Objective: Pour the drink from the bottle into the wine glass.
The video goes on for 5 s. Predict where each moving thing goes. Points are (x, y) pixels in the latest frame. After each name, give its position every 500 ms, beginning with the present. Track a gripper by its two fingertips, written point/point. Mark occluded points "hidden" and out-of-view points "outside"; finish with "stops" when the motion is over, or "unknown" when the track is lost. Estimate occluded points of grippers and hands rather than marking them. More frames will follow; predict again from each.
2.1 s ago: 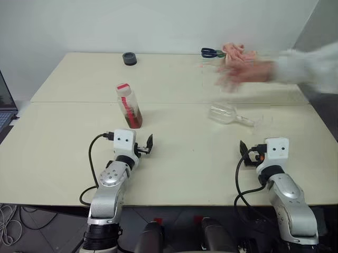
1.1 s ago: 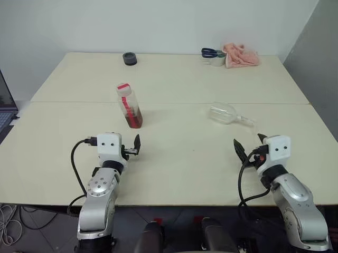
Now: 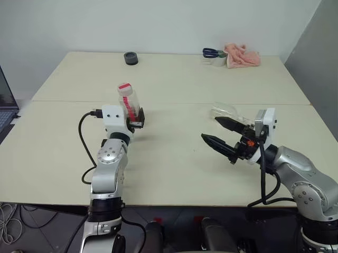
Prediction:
clear bottle with red tape and brown drink: (130, 108) (130, 108) (130, 108) (132, 107) (135, 107) (174, 116) (196, 124) (196, 124) (196, 124) (192, 132) (187, 141)
white bottle cap with red tape: (124, 89) (124, 89) (124, 89) (126, 88) (130, 87) (176, 96) (200, 104) (201, 104) (201, 104) (196, 107) (189, 109)
left gripper: (113, 108)/(142, 108) (116, 102)/(144, 102) (117, 98)/(146, 98) (119, 96)/(144, 96) (123, 94)/(143, 95) (166, 102)/(184, 108) (189, 110)/(206, 120) (190, 110)/(207, 120) (190, 110)/(207, 120) (195, 116)/(206, 129) (201, 122)/(205, 139)
right gripper: (201, 134)/(214, 118) (201, 132)/(216, 116) (201, 131)/(217, 116) (200, 130)/(217, 114) (198, 127)/(215, 111) (188, 109)/(207, 95) (185, 102)/(203, 91) (186, 103)/(203, 94) (185, 99)/(202, 94) (181, 107)/(187, 98) (178, 116)/(179, 100)

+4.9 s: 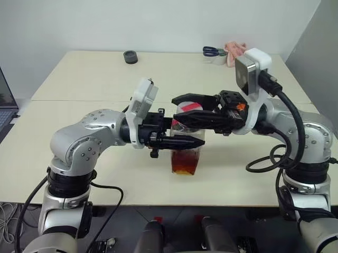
clear bottle with red tape and brown drink: (186, 144) (187, 129) (198, 108) (200, 110) (202, 112) (197, 123) (187, 140) (191, 133) (194, 125) (196, 118) (196, 118)
white bottle cap with red tape: (189, 111) (191, 103) (199, 85) (202, 87) (205, 89) (201, 98) (192, 112) (196, 105) (197, 99) (198, 93) (199, 92)
left gripper: (201, 125)/(205, 142) (199, 111)/(205, 126) (193, 96)/(209, 106) (195, 98)/(211, 108) (198, 99)/(213, 110) (200, 109)/(210, 123) (202, 125)/(205, 143) (203, 117)/(209, 133) (201, 109)/(210, 124) (200, 102)/(212, 114) (200, 102)/(212, 113)
right gripper: (173, 116)/(172, 101) (198, 115)/(209, 94) (180, 87)/(203, 71) (183, 86)/(204, 73) (187, 86)/(206, 75) (184, 100)/(191, 88) (175, 123)/(173, 103) (181, 114)/(185, 94) (183, 105)/(195, 86) (186, 96)/(204, 79) (187, 95)/(202, 79)

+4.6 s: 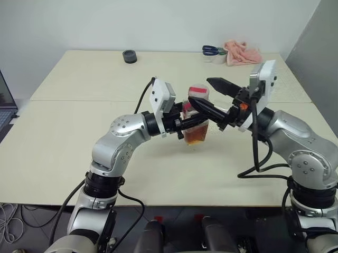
clear bottle with red tape and brown drink: (196, 118) (196, 118) (196, 118) (195, 115) (193, 122) (189, 132) (187, 125) (189, 122) (181, 116) (153, 107) (126, 99)
white bottle cap with red tape: (199, 93) (199, 92) (199, 92) (198, 89) (199, 84) (221, 97) (242, 128) (230, 148) stops
left gripper: (200, 102)/(212, 114) (200, 102)/(212, 113) (200, 101)/(213, 113) (200, 99)/(212, 110) (199, 105)/(209, 118) (197, 116)/(205, 130) (193, 109)/(203, 121) (195, 106)/(206, 118) (182, 100)/(195, 110) (147, 93)/(164, 97) (112, 87)/(131, 85)
right gripper: (188, 97)/(206, 79) (187, 94)/(201, 80) (186, 92)/(196, 80) (184, 88)/(193, 77) (185, 84)/(193, 71) (209, 97)/(217, 86) (232, 124)/(245, 120) (221, 143)/(240, 140) (220, 128)/(238, 115) (207, 119)/(221, 100) (191, 113)/(204, 93)

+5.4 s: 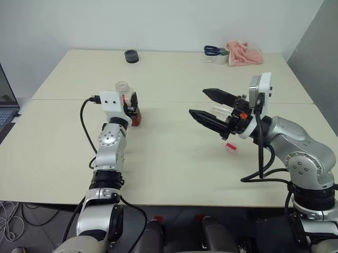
clear bottle with red tape and brown drink: (129, 104) (127, 105) (127, 105) (127, 105) (127, 105) (127, 105) (123, 106) (126, 106) (126, 108) stops
clear wine glass: (233, 116) (233, 116) (233, 116) (233, 116) (233, 116) (234, 116) (201, 106) (170, 99) (174, 104) (178, 100) (177, 103)
left gripper: (116, 92)/(135, 92) (105, 115)/(134, 115) (168, 112)/(184, 131) (177, 118)/(190, 140) (184, 125)/(196, 149) (184, 124)/(197, 147) (160, 141)/(178, 158) (132, 153)/(155, 161) (128, 148)/(154, 155) (126, 147)/(152, 153) (126, 143)/(151, 150)
right gripper: (189, 110)/(202, 90) (198, 131)/(211, 112) (222, 123)/(238, 103) (228, 126)/(240, 105) (234, 126)/(243, 107) (238, 122)/(243, 115) (204, 114)/(208, 111) (169, 111)/(175, 110) (172, 115)/(178, 113) stops

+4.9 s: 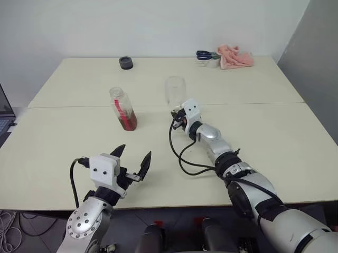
clear bottle with red tape and brown drink: (124, 109) (124, 109) (124, 109) (124, 109) (127, 107) (128, 106) (130, 104) (132, 102) (133, 102) stops
clear wine glass: (177, 102) (179, 105) (182, 106) (182, 106) (185, 105) stops
left gripper: (126, 144)/(151, 151) (128, 138)/(153, 145) (126, 128)/(151, 135) (112, 119)/(138, 124) (107, 115)/(132, 120) (105, 110)/(131, 114) (111, 103)/(136, 108) (116, 100)/(140, 105) (120, 99)/(144, 104) (123, 97)/(147, 101) (126, 93)/(150, 98)
right gripper: (171, 112)/(177, 111) (171, 116)/(180, 113) (172, 122)/(189, 113) (190, 125)/(205, 112) (193, 139)/(203, 118) (193, 141)/(202, 116) (191, 136)/(202, 111) (191, 133)/(203, 108) (192, 133)/(204, 109) (193, 132)/(206, 108) (194, 129)/(207, 106)

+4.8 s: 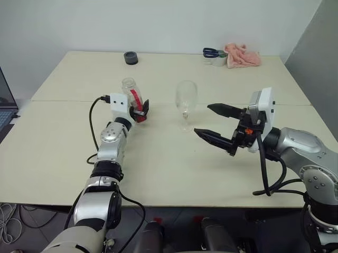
clear bottle with red tape and brown drink: (135, 101) (137, 100) (138, 100) (140, 102) (149, 108) (149, 108) (149, 107) (150, 107) (151, 107) stops
left gripper: (125, 95)/(148, 99) (128, 90)/(151, 96) (130, 87)/(153, 94) (132, 88)/(154, 96) (145, 94)/(166, 106) (146, 98)/(166, 110) (144, 100)/(165, 110) (142, 102)/(165, 109) (141, 104)/(165, 107) (142, 104)/(166, 105) (140, 104)/(164, 104)

